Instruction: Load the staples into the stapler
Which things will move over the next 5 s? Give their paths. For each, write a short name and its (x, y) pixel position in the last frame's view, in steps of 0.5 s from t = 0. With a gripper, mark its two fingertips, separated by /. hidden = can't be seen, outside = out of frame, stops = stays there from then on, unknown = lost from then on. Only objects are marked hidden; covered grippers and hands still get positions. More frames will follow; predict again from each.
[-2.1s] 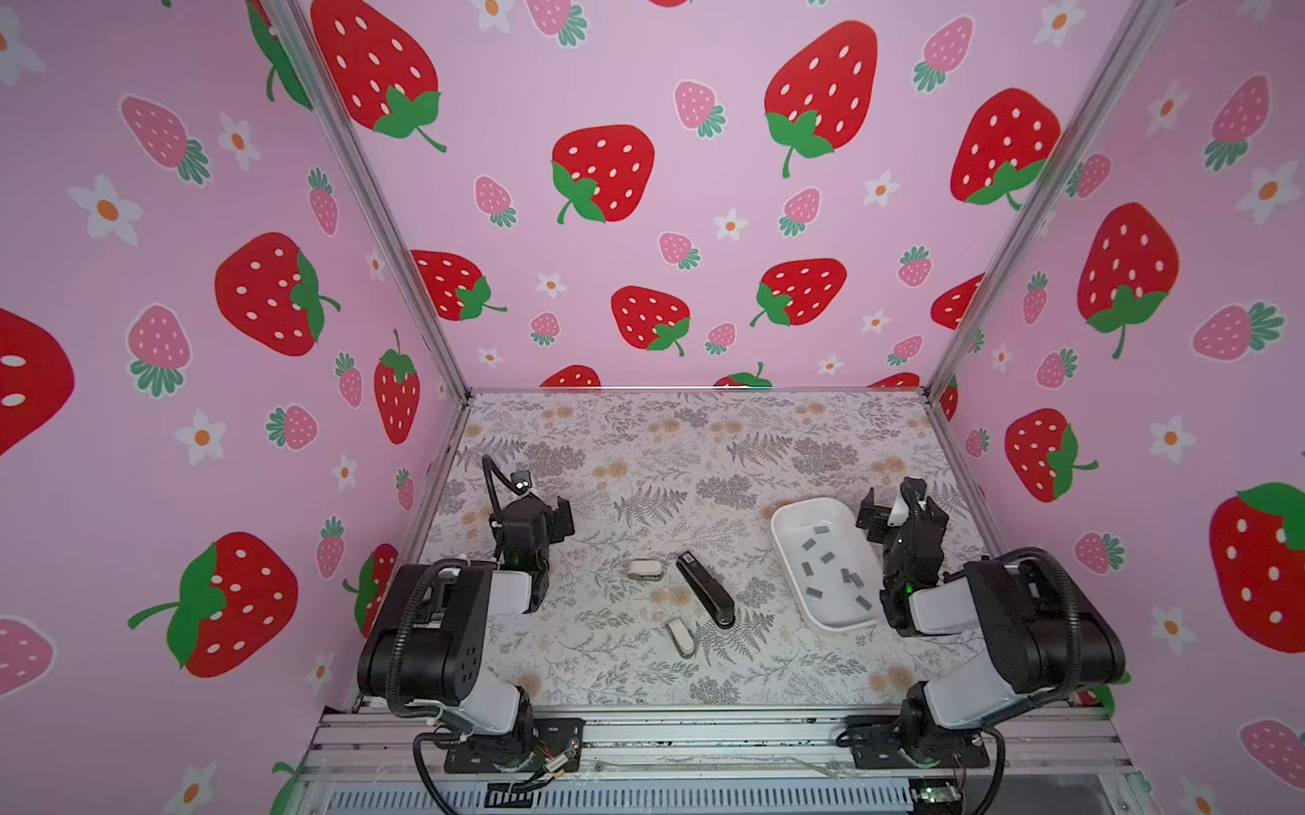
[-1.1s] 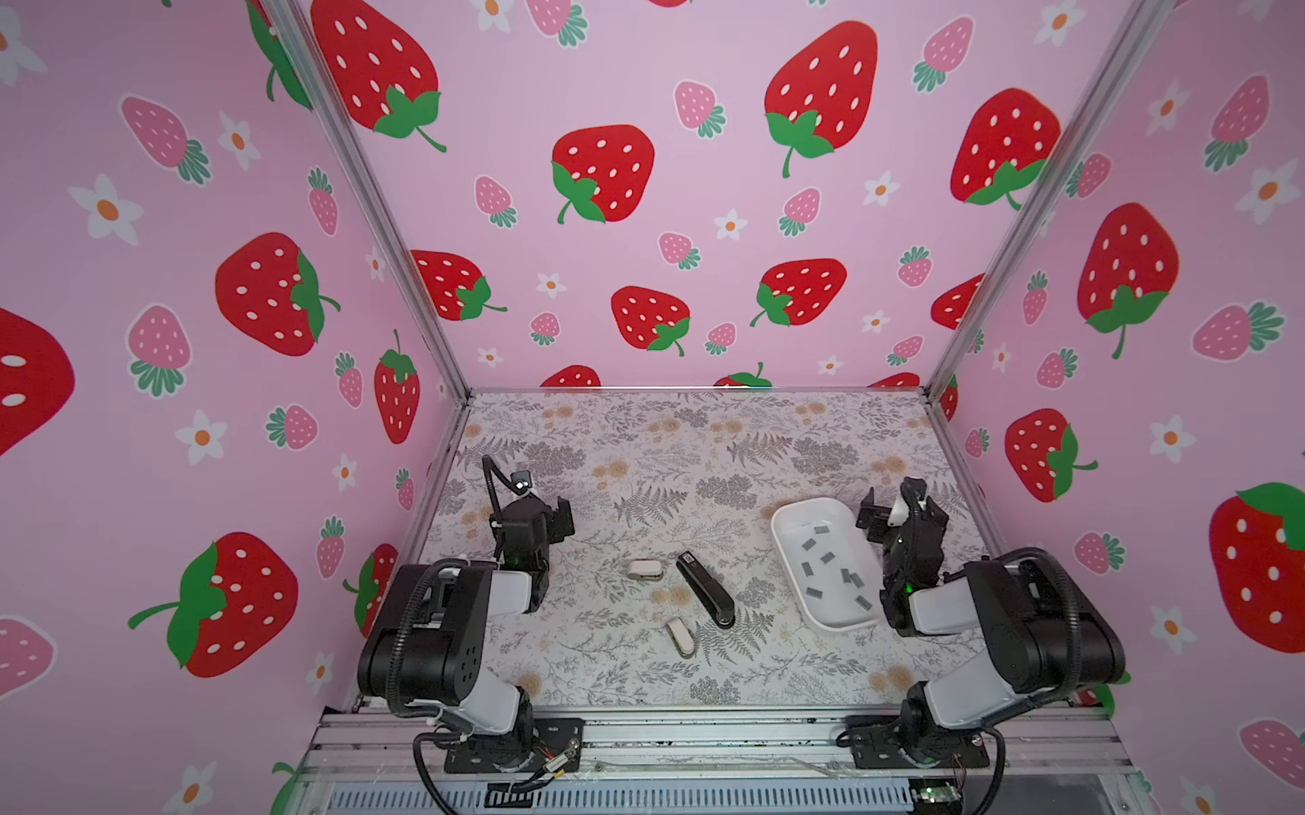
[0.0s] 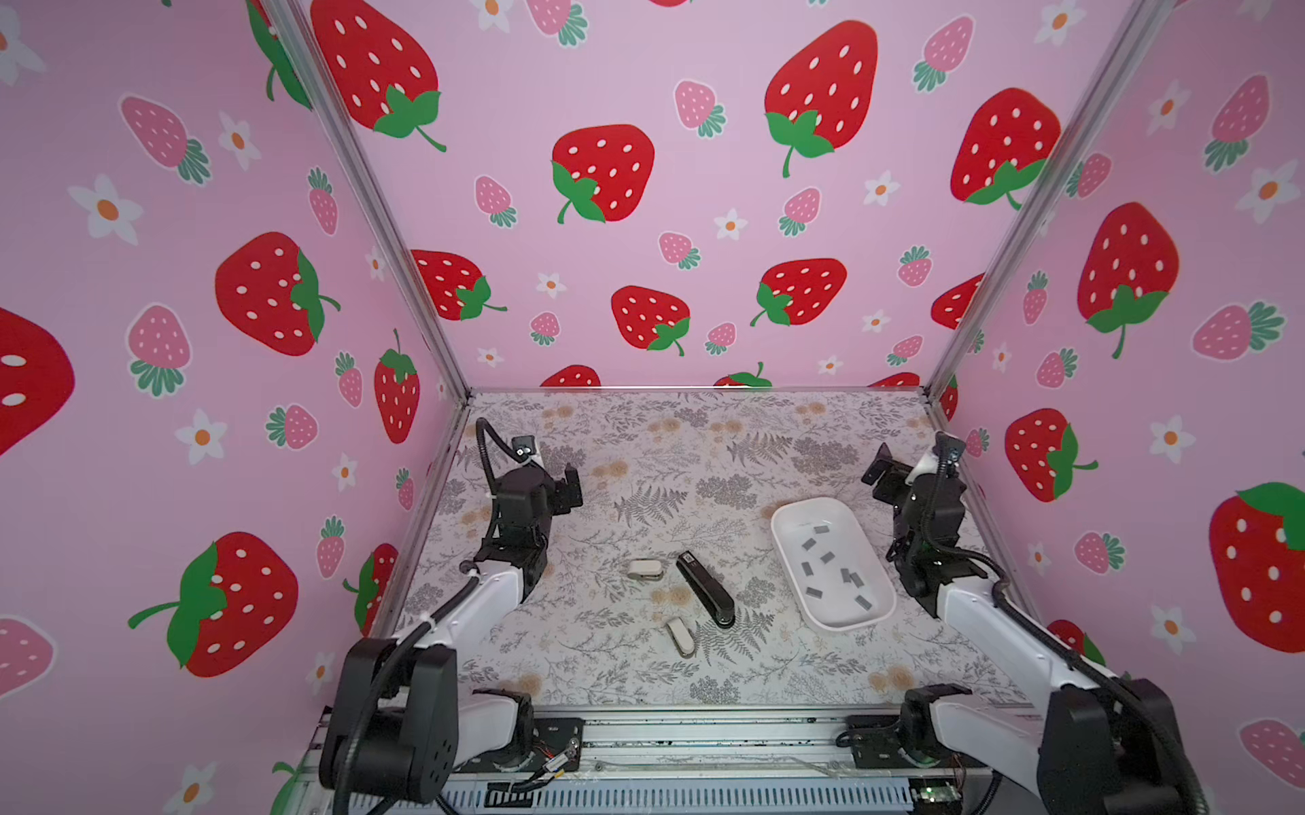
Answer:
black stapler: (705, 589) (705, 589) (705, 589) (705, 589) (705, 589) (705, 589) (705, 589) (705, 589) (707, 574) (710, 546) (713, 530)
robot's left gripper: (517, 469)/(567, 464) (540, 449)/(588, 448) (682, 453)/(711, 501) (734, 548)/(722, 598) (746, 575)/(726, 616) (745, 575)/(727, 605) (741, 581)/(724, 605) (736, 590)/(728, 601) (737, 558)/(731, 572) (717, 505)/(720, 521) (722, 528)/(726, 544)
robot's right gripper: (884, 447)/(936, 466) (871, 472)/(921, 483) (856, 509)/(898, 515) (856, 521)/(897, 529) (855, 520)/(898, 528) (853, 520)/(897, 528) (853, 519)/(897, 527) (852, 519)/(897, 527) (862, 515)/(907, 530) (819, 515)/(845, 508) (793, 532)/(807, 521)

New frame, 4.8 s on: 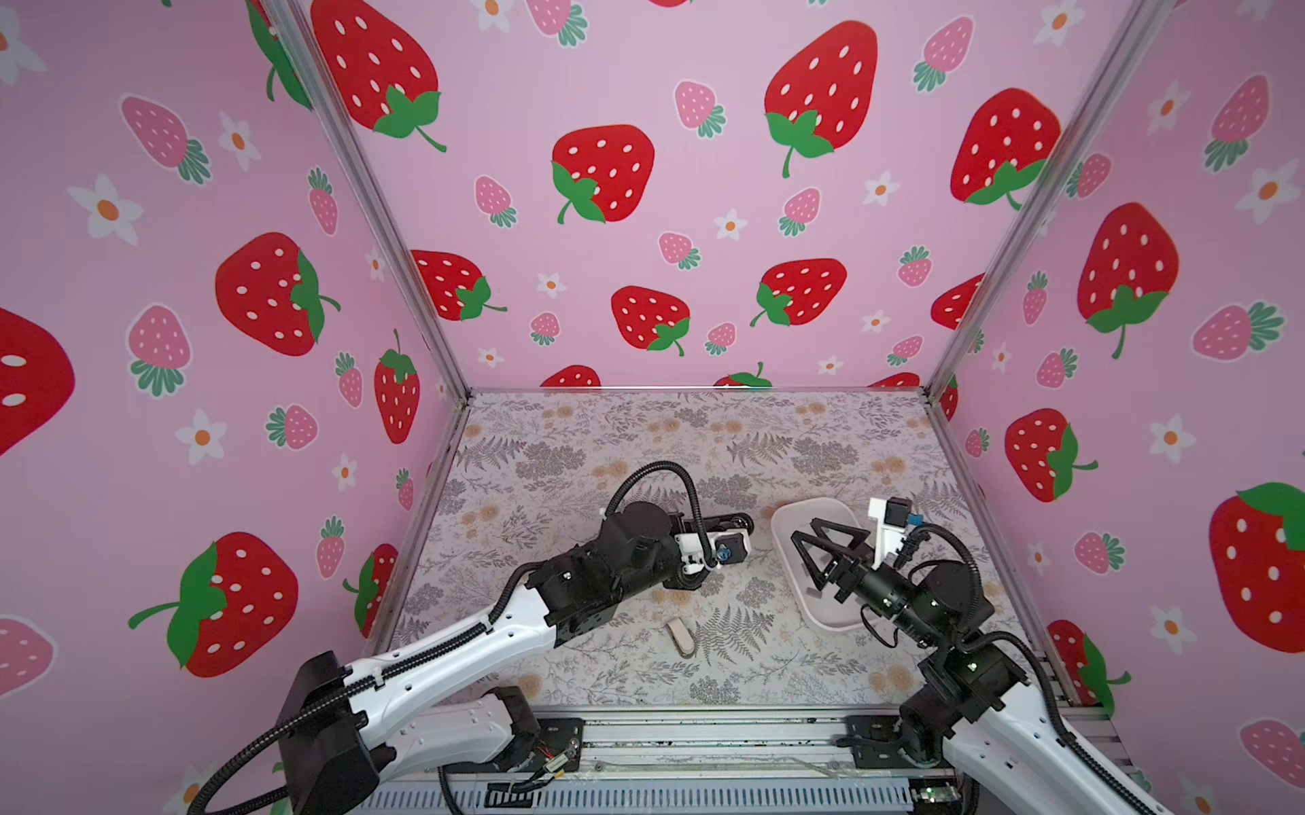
black stapler: (712, 528) (717, 535) (721, 539) (722, 538) (719, 539) (714, 540) (718, 538) (701, 542) (701, 559) (701, 572) (699, 575)
robot's left gripper: (722, 518)/(726, 535) (726, 533)/(730, 550) (728, 533)/(731, 551) (731, 531)/(735, 548) (732, 527)/(736, 544) (723, 529)/(727, 547) (712, 529)/(716, 547) (712, 531)/(714, 548) (713, 548)/(712, 566) (716, 561)/(713, 579) (720, 557)/(716, 575)
robot's right gripper: (794, 533)/(812, 522) (773, 533)/(785, 521) (749, 534)/(760, 528) (748, 531)/(754, 529) (748, 528)/(751, 527) (757, 530)/(759, 529) (774, 527)/(779, 527) (788, 530)/(802, 527) (801, 540)/(818, 510) (765, 584)/(773, 545) (725, 588)/(733, 559)

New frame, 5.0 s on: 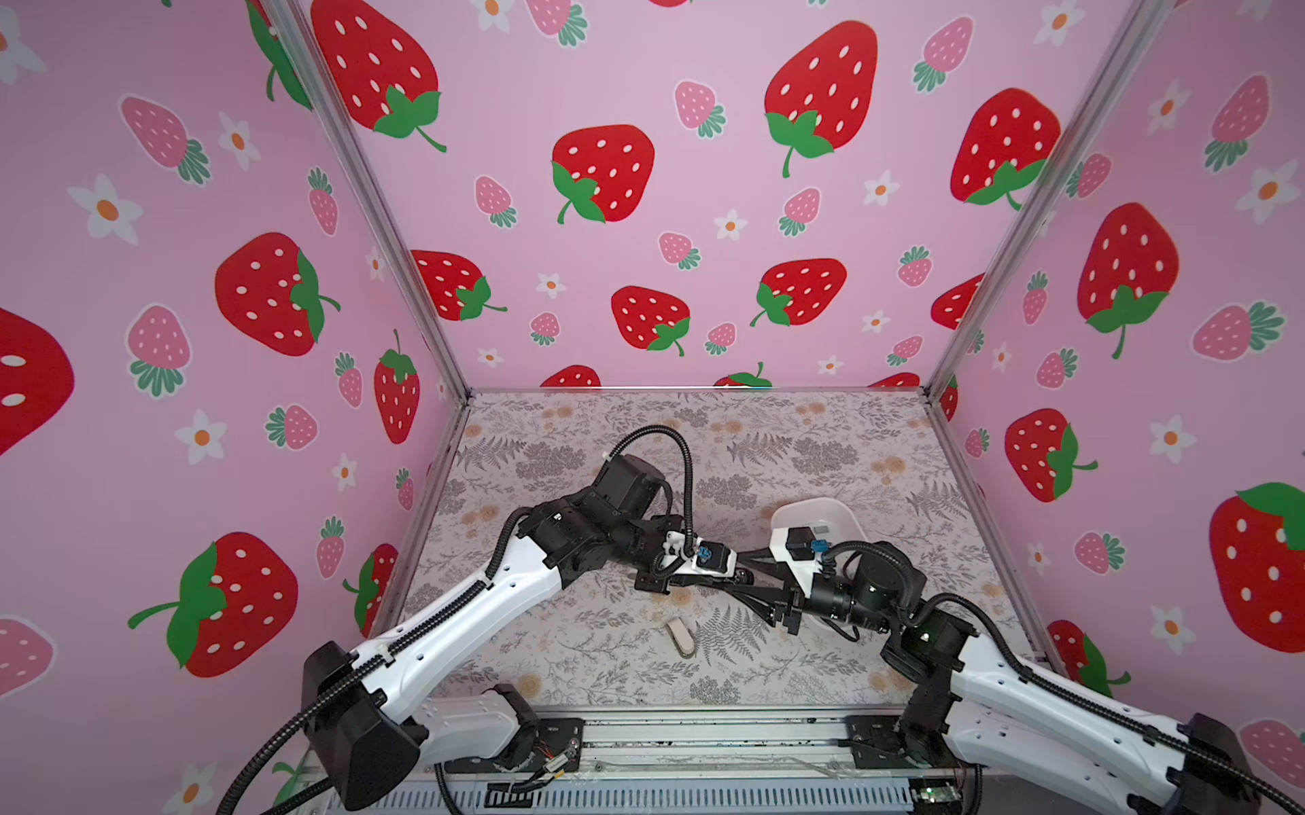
black stapler: (699, 575) (689, 578) (677, 577) (673, 581) (673, 577) (669, 570) (687, 562) (699, 562) (732, 593) (757, 591) (748, 593)
robot's left gripper: (720, 557)/(716, 575) (708, 558)/(706, 576) (700, 553)/(698, 571) (701, 555)/(699, 574) (702, 554)/(699, 573) (697, 546)/(694, 565) (677, 525)/(677, 543) (674, 518)/(672, 537) (659, 473)/(666, 508) (656, 458)/(669, 492) (726, 517)/(729, 557)
robot's right gripper: (725, 589)/(733, 559) (712, 580)/(718, 561) (712, 588)/(718, 569) (701, 598)/(708, 578) (693, 595)/(700, 572) (695, 590)/(702, 571) (711, 583)/(719, 564) (737, 588)/(746, 569) (744, 591)/(754, 574) (748, 587)/(760, 574) (752, 583)/(764, 567)

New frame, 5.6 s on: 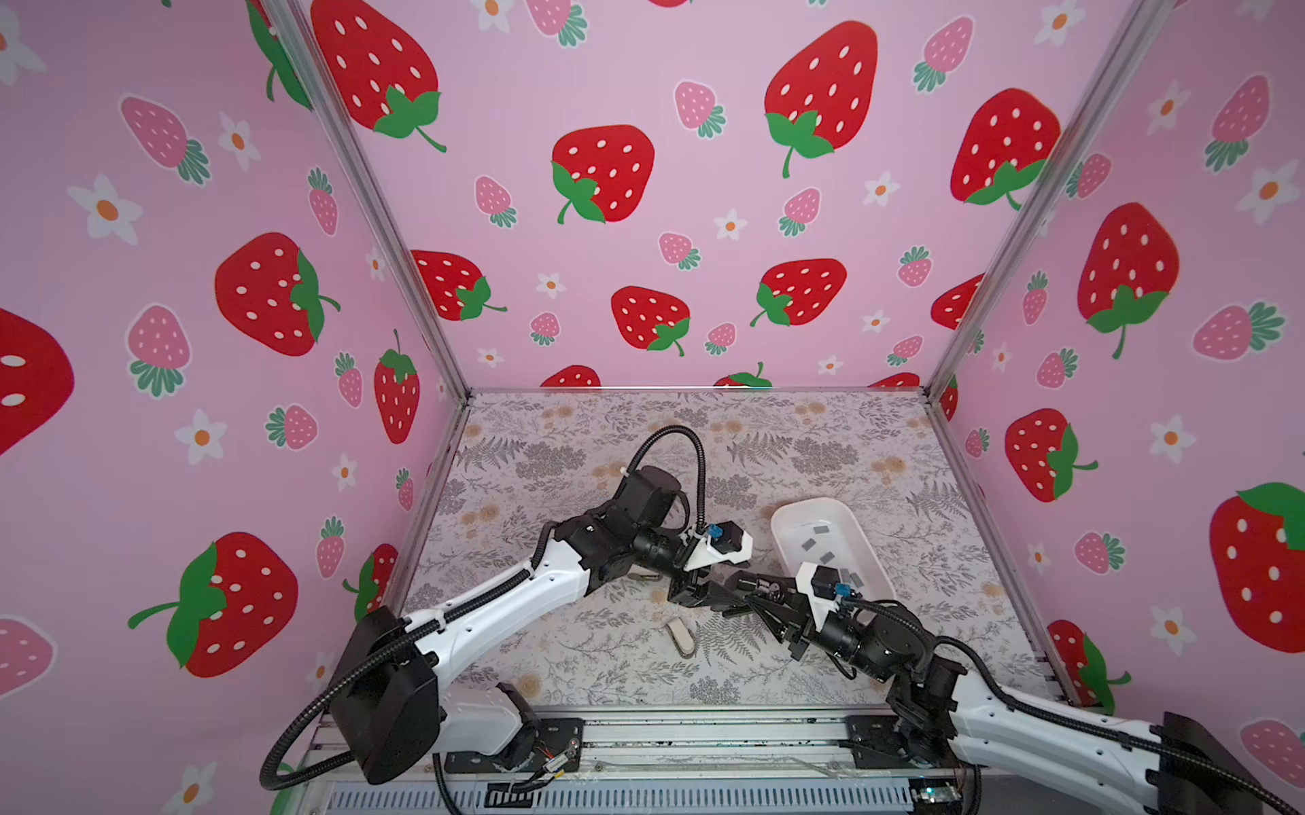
black stapler: (738, 595) (734, 589) (719, 585) (709, 591) (700, 596) (694, 597) (687, 592) (682, 586) (694, 582) (707, 577) (716, 572)
robot's left gripper: (751, 563)/(746, 597) (754, 572)/(751, 589) (735, 563)/(734, 581) (731, 575)/(728, 593) (725, 579)/(721, 597) (720, 577)/(716, 595) (721, 576)/(716, 594) (691, 549)/(688, 568) (678, 538)/(676, 557) (681, 522)/(679, 541) (657, 459)/(673, 509)
robot's right gripper: (746, 596)/(755, 578) (747, 593)/(756, 576) (750, 580)/(767, 552) (731, 586)/(742, 562) (729, 605)/(735, 585) (715, 614)/(721, 596) (696, 611)/(701, 595) (706, 605)/(710, 595) (726, 610)/(729, 601) (739, 607)/(743, 598) (748, 600)/(753, 592)

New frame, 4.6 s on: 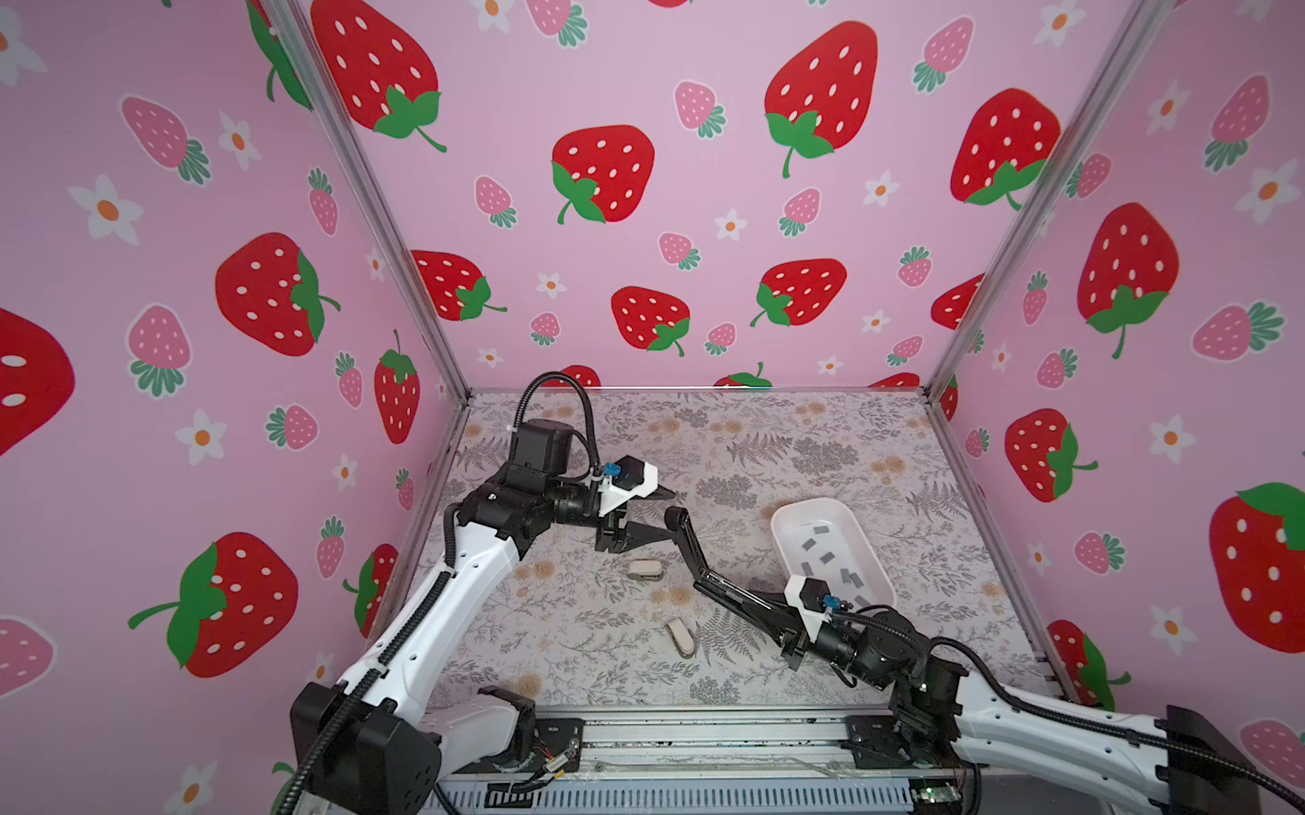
black stapler: (710, 575) (718, 570) (726, 558) (734, 556) (728, 553) stops
robot's left gripper: (675, 498)/(675, 534) (652, 450)/(672, 499) (714, 474)/(736, 520) (710, 484)/(735, 518) (648, 442)/(695, 474) (610, 470)/(659, 489) (583, 427)/(638, 441) (602, 414)/(649, 450) (655, 447)/(675, 497) (672, 501)/(677, 544) (664, 532)/(663, 567)
robot's right gripper: (743, 603)/(747, 595) (748, 597)/(753, 590) (749, 582)/(756, 577) (753, 572)/(760, 568) (748, 567)/(755, 564) (733, 565)/(741, 563) (715, 560)/(737, 553) (752, 537)/(779, 529) (793, 456)/(840, 460) (786, 474)/(828, 479) (787, 467)/(830, 473)

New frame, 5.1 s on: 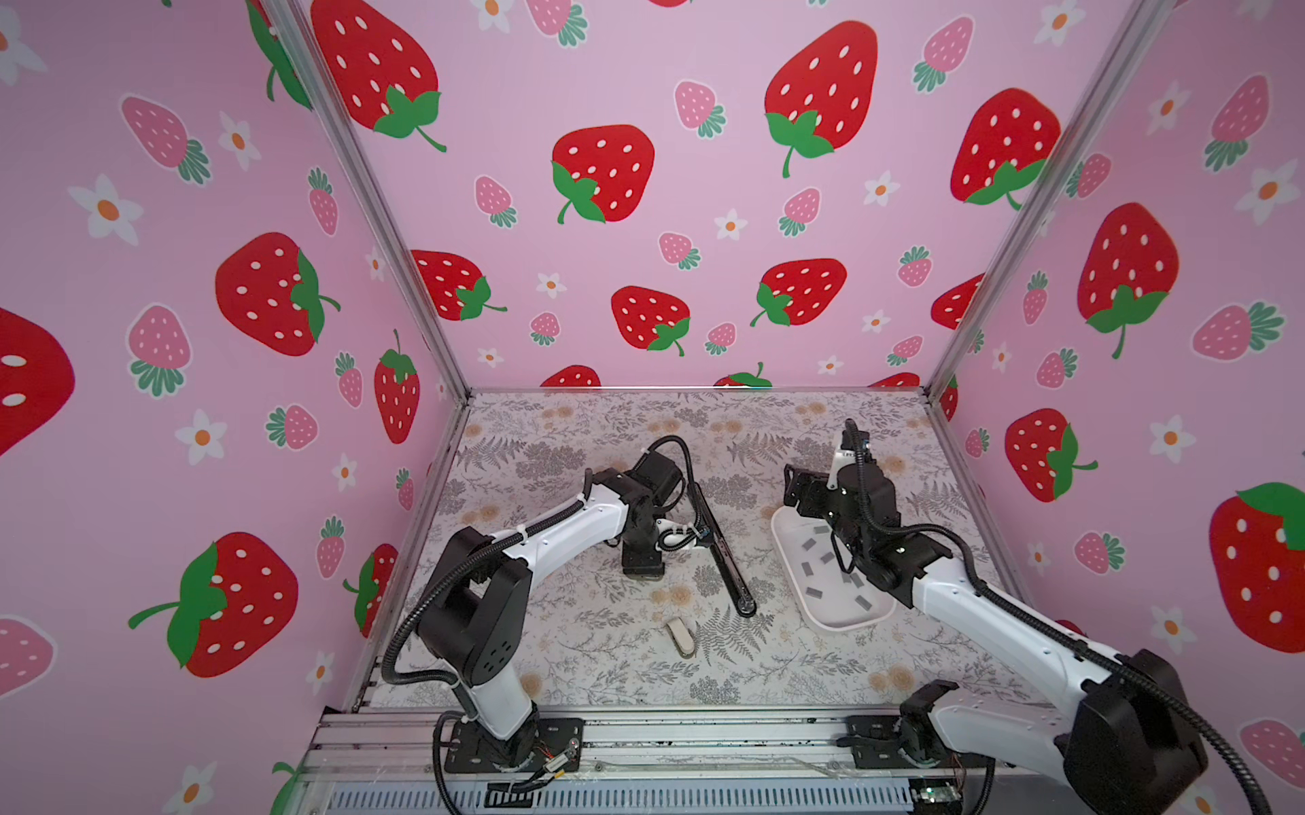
small beige stapler: (644, 568) (644, 568) (644, 568) (645, 568) (651, 558) (674, 513) (690, 490) (699, 498) (704, 504) stops
robot's left gripper: (661, 535)/(660, 569) (661, 542)/(660, 571) (660, 550)/(659, 574) (661, 555)/(660, 576) (662, 560)/(662, 571) (684, 521)/(685, 533) (695, 474)/(700, 487) (700, 485)/(703, 498) (708, 497)/(710, 510) stops
robot's right gripper: (788, 467)/(830, 473) (788, 467)/(831, 472) (786, 468)/(828, 474) (785, 469)/(828, 474) (784, 470)/(827, 475) (781, 472)/(823, 477) (783, 471)/(822, 473) (751, 485)/(780, 473) (724, 500)/(750, 484) (715, 502)/(736, 490) (714, 502)/(724, 496)

